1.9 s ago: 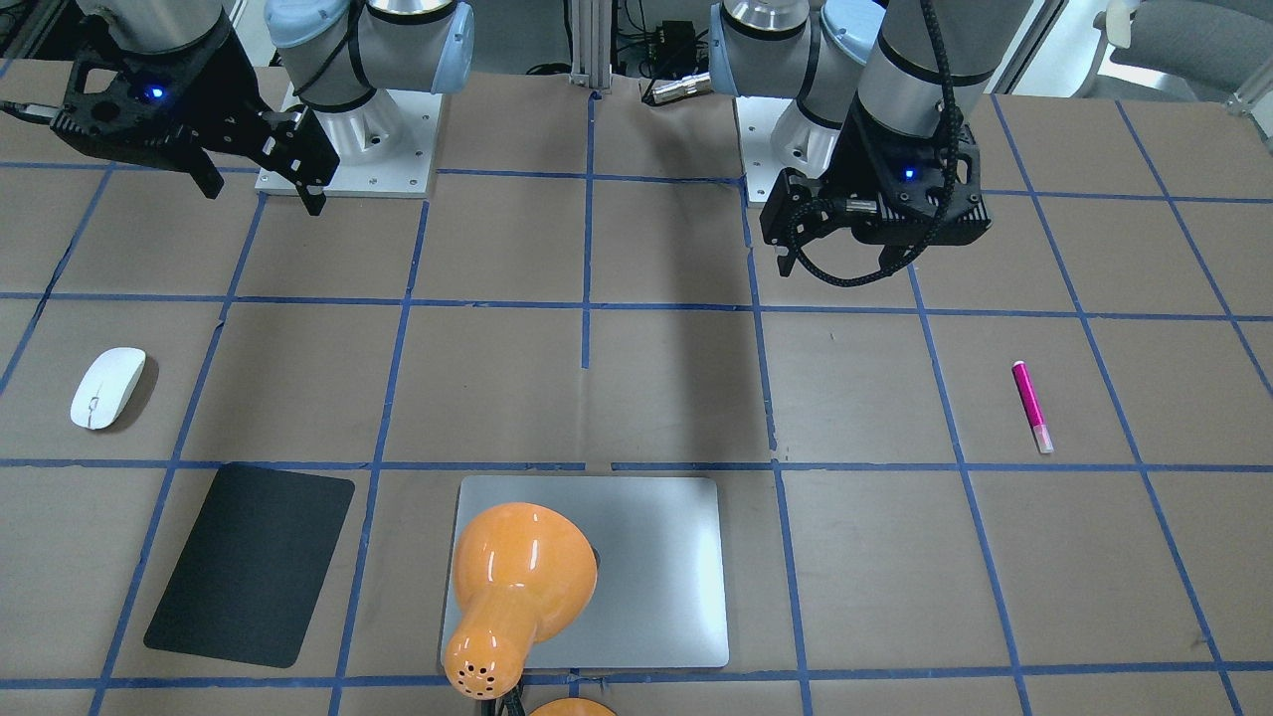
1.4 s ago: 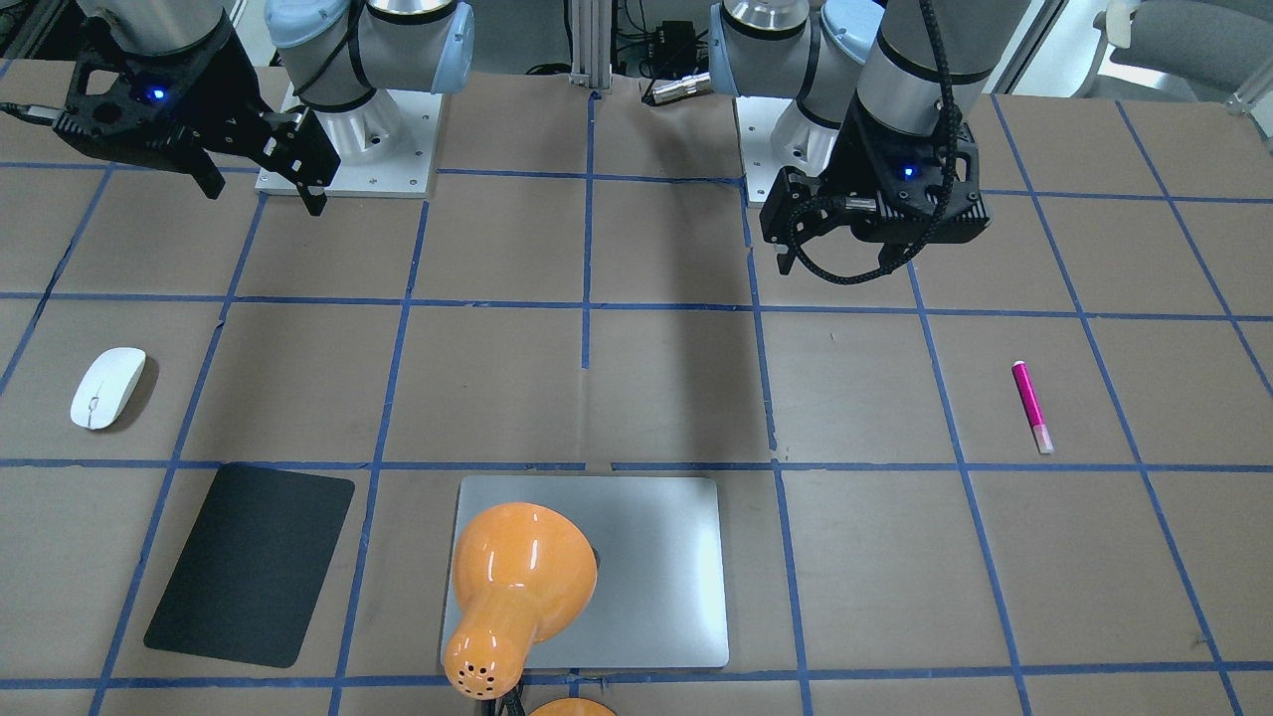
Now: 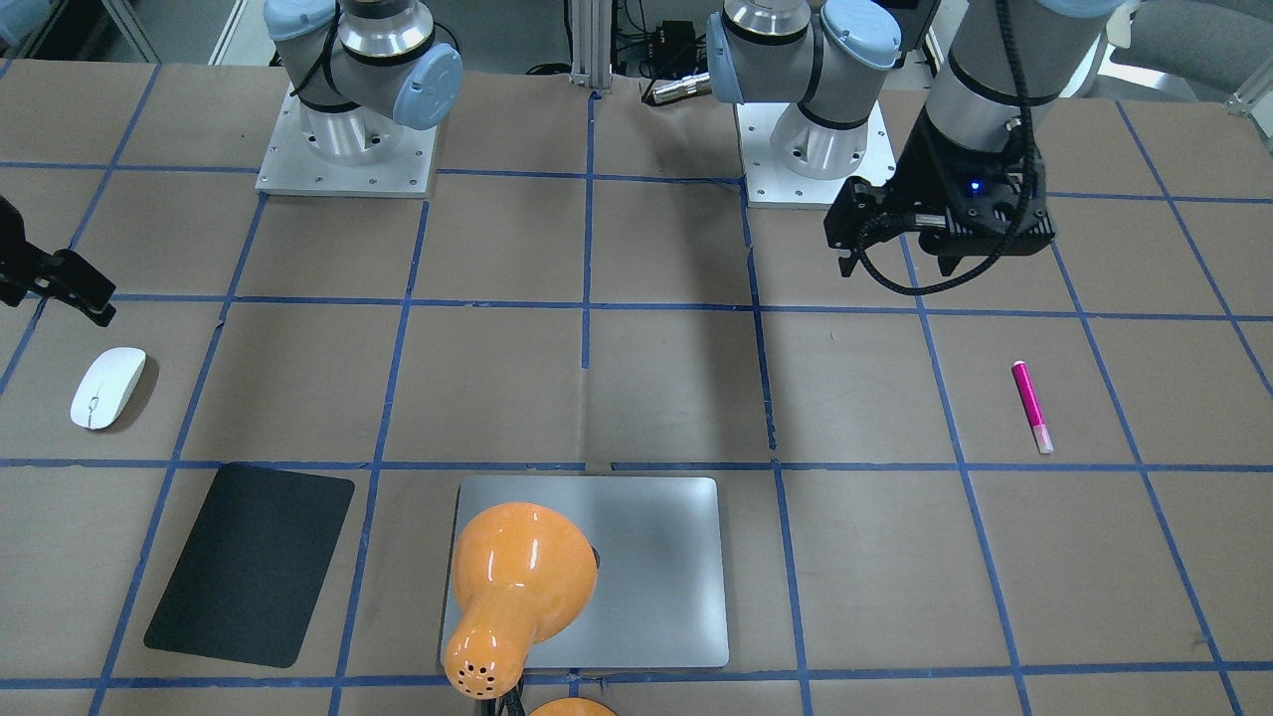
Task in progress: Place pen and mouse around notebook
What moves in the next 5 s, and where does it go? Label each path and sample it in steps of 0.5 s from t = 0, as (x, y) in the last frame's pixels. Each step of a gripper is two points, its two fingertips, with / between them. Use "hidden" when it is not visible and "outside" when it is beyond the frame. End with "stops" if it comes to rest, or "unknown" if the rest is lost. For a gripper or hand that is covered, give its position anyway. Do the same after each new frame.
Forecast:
white computer mouse: (107, 388) (107, 388) (107, 388) (107, 388) (107, 388) (107, 388) (107, 388) (107, 394) (103, 432) (100, 469) (120, 504)
pink pen: (1032, 406) (1032, 406) (1032, 406) (1032, 406) (1034, 406) (1033, 404) (988, 385) (931, 368) (808, 367) (684, 366) (609, 370)
robot's left gripper: (939, 271)/(849, 271) (1048, 287)/(968, 290) (1097, 341)/(1023, 339) (1081, 385)/(1016, 383) (1051, 404)/(1006, 403) (1034, 406)/(1022, 406) (1019, 392)/(1008, 394) (929, 363)/(919, 369) (768, 352)/(760, 361) (658, 363)/(655, 375) (597, 365)/(596, 377)
robot's right gripper: (107, 319)/(25, 301) (75, 361)/(0, 346) (99, 388)/(27, 377) (117, 402)/(49, 392) (131, 400)/(64, 392) (148, 393)/(83, 385) (145, 393)/(85, 386) (135, 392)/(91, 386) (123, 393)/(77, 387) (118, 436)/(67, 430) (164, 533)/(109, 527)

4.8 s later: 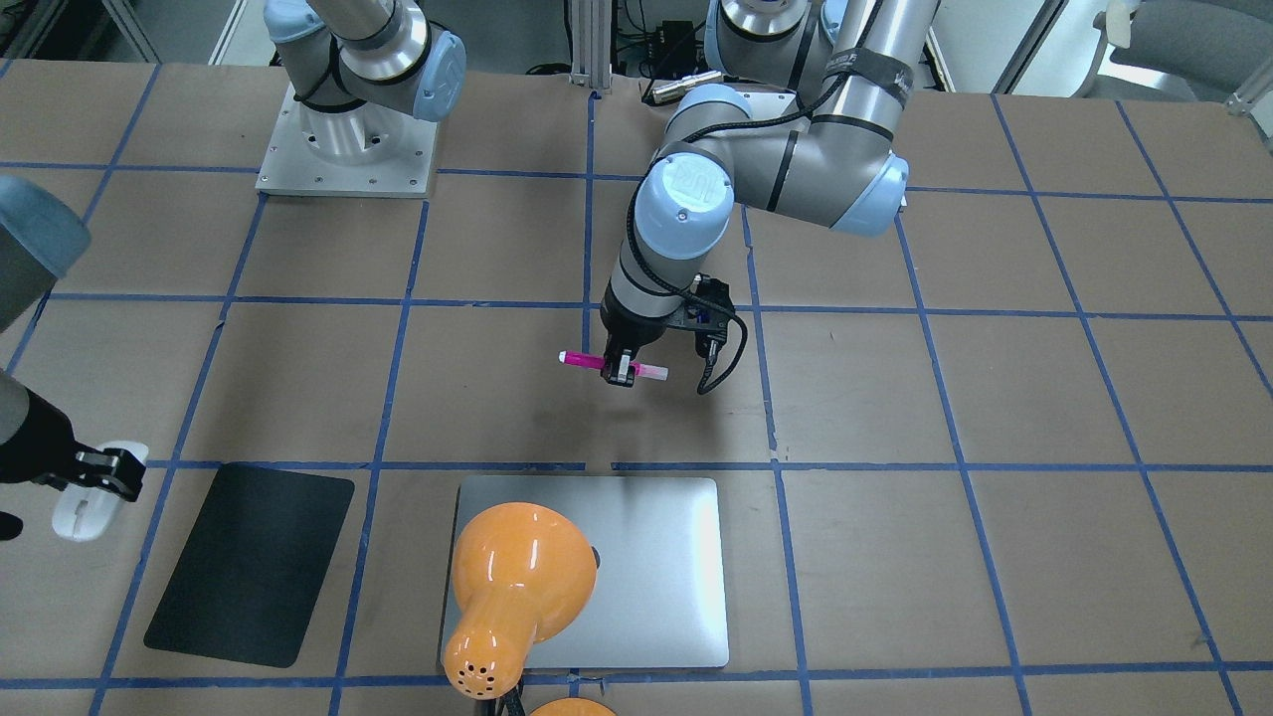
white computer mouse: (98, 491) (151, 522) (205, 554) (246, 576) stops
pink pen: (613, 366) (605, 376) (597, 386) stops
robot's left gripper: (613, 362)/(612, 374) (589, 374)/(588, 386) (590, 382)/(587, 406) (618, 373)/(594, 430) (697, 304)/(631, 343) (854, 255)/(765, 259) (899, 247)/(807, 247) (904, 240)/(813, 241) (921, 237)/(828, 241) (936, 236)/(842, 243) (935, 236)/(841, 242)
robot's right gripper: (132, 488)/(78, 482) (227, 580)/(171, 574) (279, 587)/(226, 582) (280, 575)/(226, 569) (281, 561)/(200, 552) (269, 440)/(177, 431) (298, 309)/(202, 301) (324, 275)/(233, 270) (319, 268)/(225, 264) (313, 259)/(217, 253) (313, 257)/(217, 251)

